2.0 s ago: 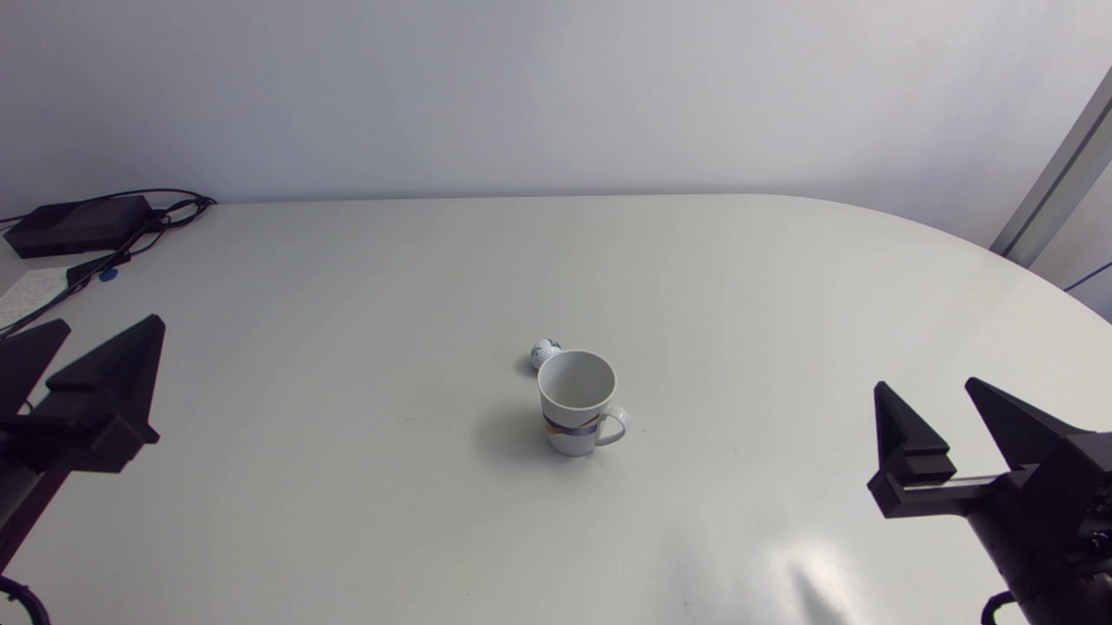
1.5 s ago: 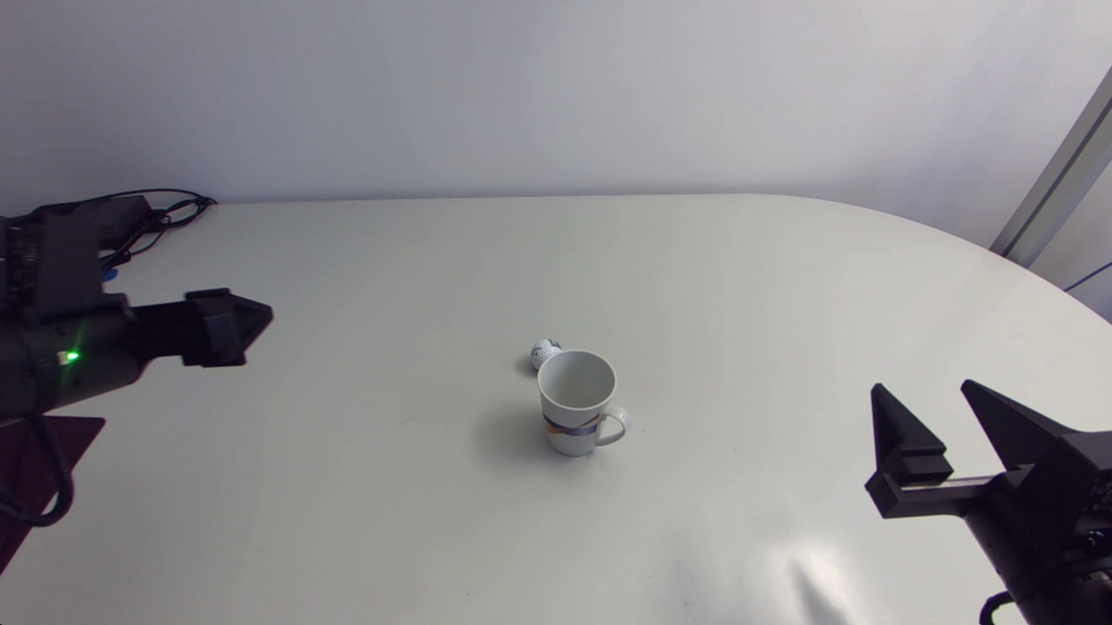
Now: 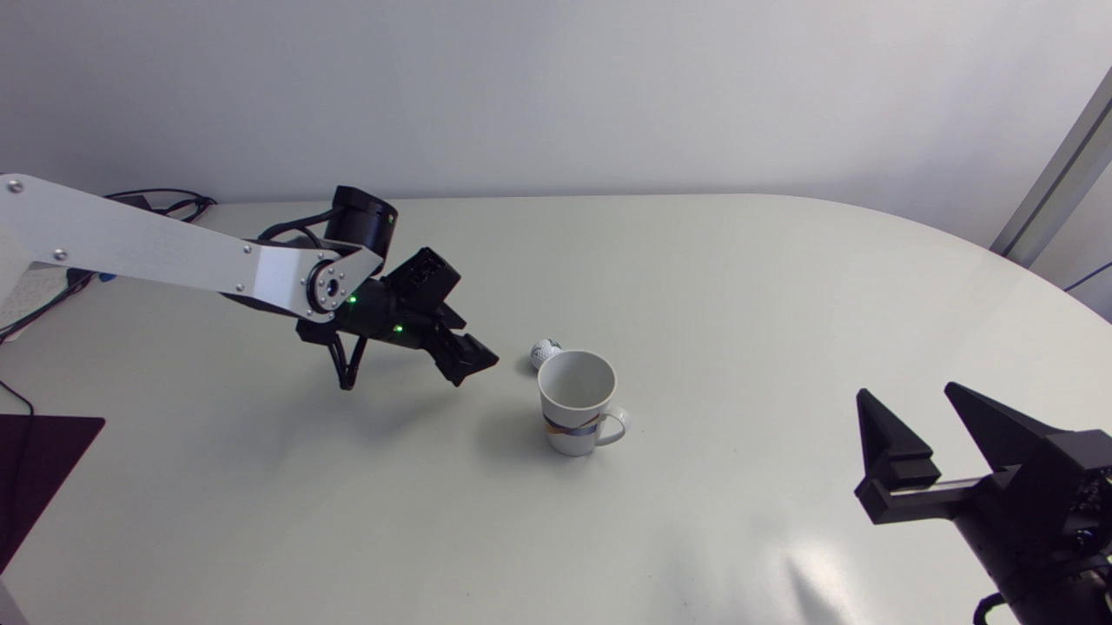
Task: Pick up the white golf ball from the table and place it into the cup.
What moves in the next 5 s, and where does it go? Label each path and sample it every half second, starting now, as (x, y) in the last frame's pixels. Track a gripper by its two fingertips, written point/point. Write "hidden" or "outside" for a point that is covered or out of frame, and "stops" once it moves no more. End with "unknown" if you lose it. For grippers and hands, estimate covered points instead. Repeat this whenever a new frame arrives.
robot's left gripper: (464, 330)/(498, 370) (492, 330)/(522, 369) (506, 328)/(534, 369) (519, 336)/(544, 378) (532, 334)/(556, 377) (531, 342)/(555, 384) (533, 340)/(557, 382) (534, 352)/(551, 382) (537, 356)/(550, 381) (542, 360)/(554, 385) (560, 345)/(575, 381)

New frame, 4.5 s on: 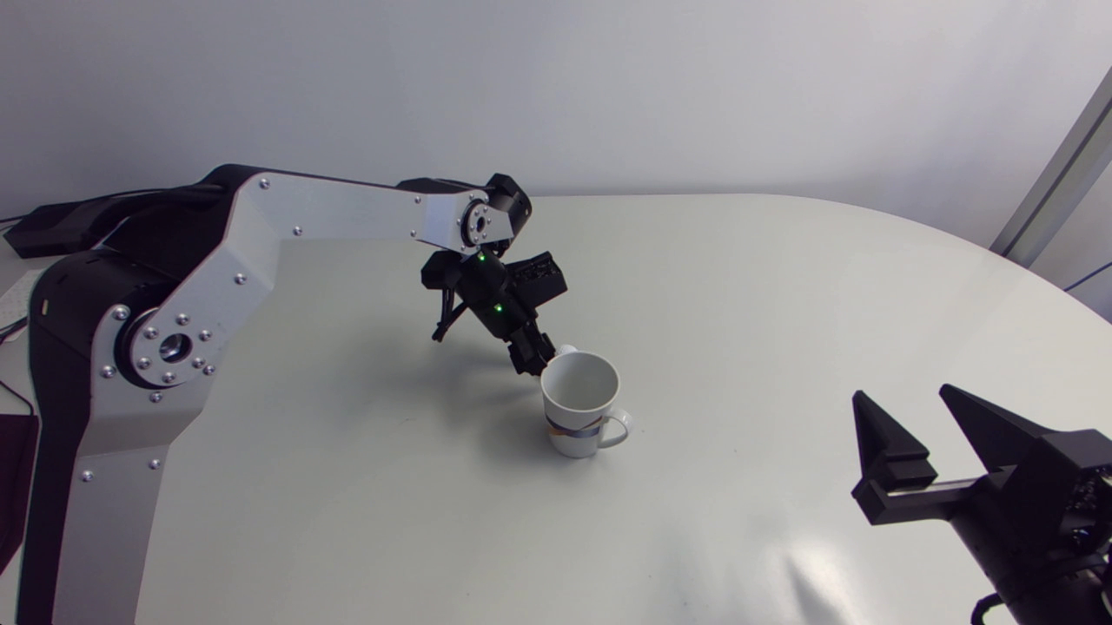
white golf ball: (565, 361) hidden (598, 365) (609, 362) (629, 357) (651, 351) (677, 344) (702, 336) (725, 324) (738, 310) (727, 281)
robot's left gripper: (542, 360)/(554, 385) (560, 345)/(575, 381) (565, 371)/(572, 391) (548, 369)/(555, 387) (517, 351)/(525, 372) (441, 241)/(479, 281) (283, 252)/(357, 289) (211, 261)/(301, 302) (213, 264)/(303, 305) stops
robot's right gripper: (846, 400)/(938, 394) (846, 400)/(938, 394) (846, 400)/(938, 394) (844, 401)/(936, 394) (842, 398)/(934, 389) (853, 345)/(943, 347) (719, 309)/(786, 321) (695, 310)/(752, 324) (700, 333)/(756, 339) (711, 323)/(765, 325) (715, 306)/(756, 305)

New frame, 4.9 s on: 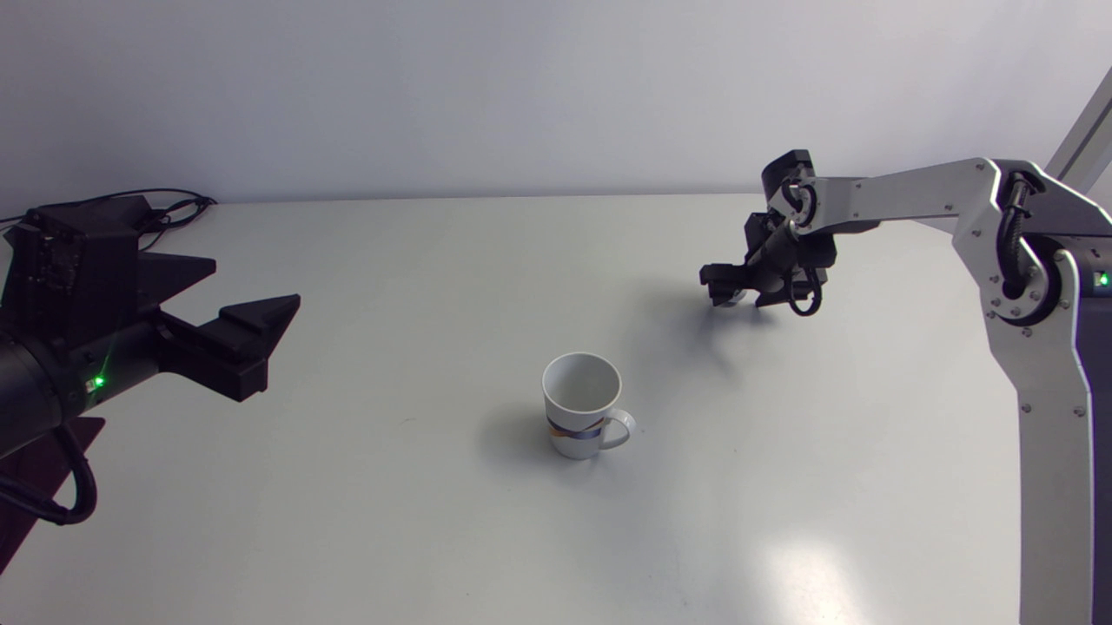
white golf ball: (730, 292) (704, 228) (670, 223) (648, 274) (614, 308) (566, 326) (518, 343) hidden hidden (393, 379) (394, 387)
robot's left gripper: (218, 269)/(306, 310) (217, 272)/(306, 313) (216, 279)/(304, 320) (221, 299)/(307, 342) (220, 298)/(306, 342) (230, 302)/(314, 346) (317, 329)/(364, 367) (424, 349)/(452, 381) (420, 361)/(449, 397) (401, 373)/(427, 404) (381, 394)/(398, 415)
robot's right gripper: (713, 308)/(758, 308) (716, 285)/(733, 283) (720, 273)/(763, 268) (643, 298)/(693, 285) (608, 338)/(653, 322) (616, 360)/(655, 345) (629, 331)/(683, 313) (711, 308)/(772, 291) (714, 357)/(774, 339) (720, 354)/(782, 335) (722, 378)/(783, 359)

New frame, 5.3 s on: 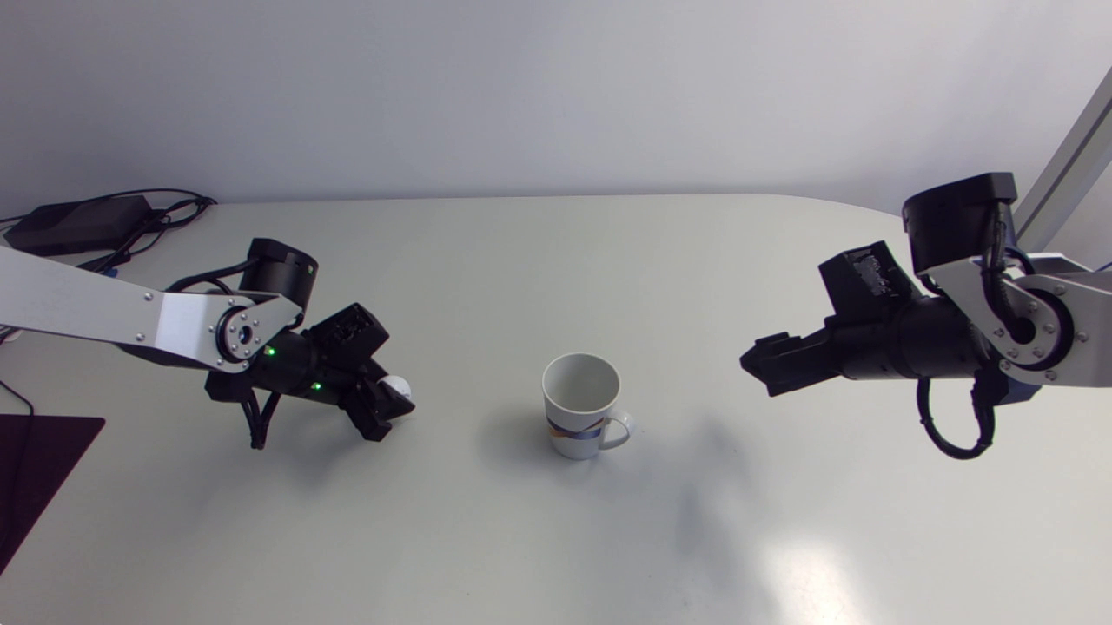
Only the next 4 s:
white golf ball: (394, 392) (488, 367) (582, 342) (584, 377) (584, 396) (587, 411) stops
robot's left gripper: (396, 391)/(411, 414) (525, 280)/(538, 313) (591, 345)/(601, 375) (592, 379)/(603, 411) (535, 295)/(575, 349) (289, 217)/(379, 263) (202, 295)/(301, 326) (153, 315)/(257, 340) (88, 361)/(201, 363)
robot's right gripper: (737, 370)/(801, 351) (745, 389)/(810, 369) (769, 402)/(836, 381) (782, 408)/(849, 387) (811, 366)/(888, 347) (866, 329)/(977, 299) (854, 366)/(962, 339) (903, 388)/(1019, 379) (896, 400)/(1009, 391)

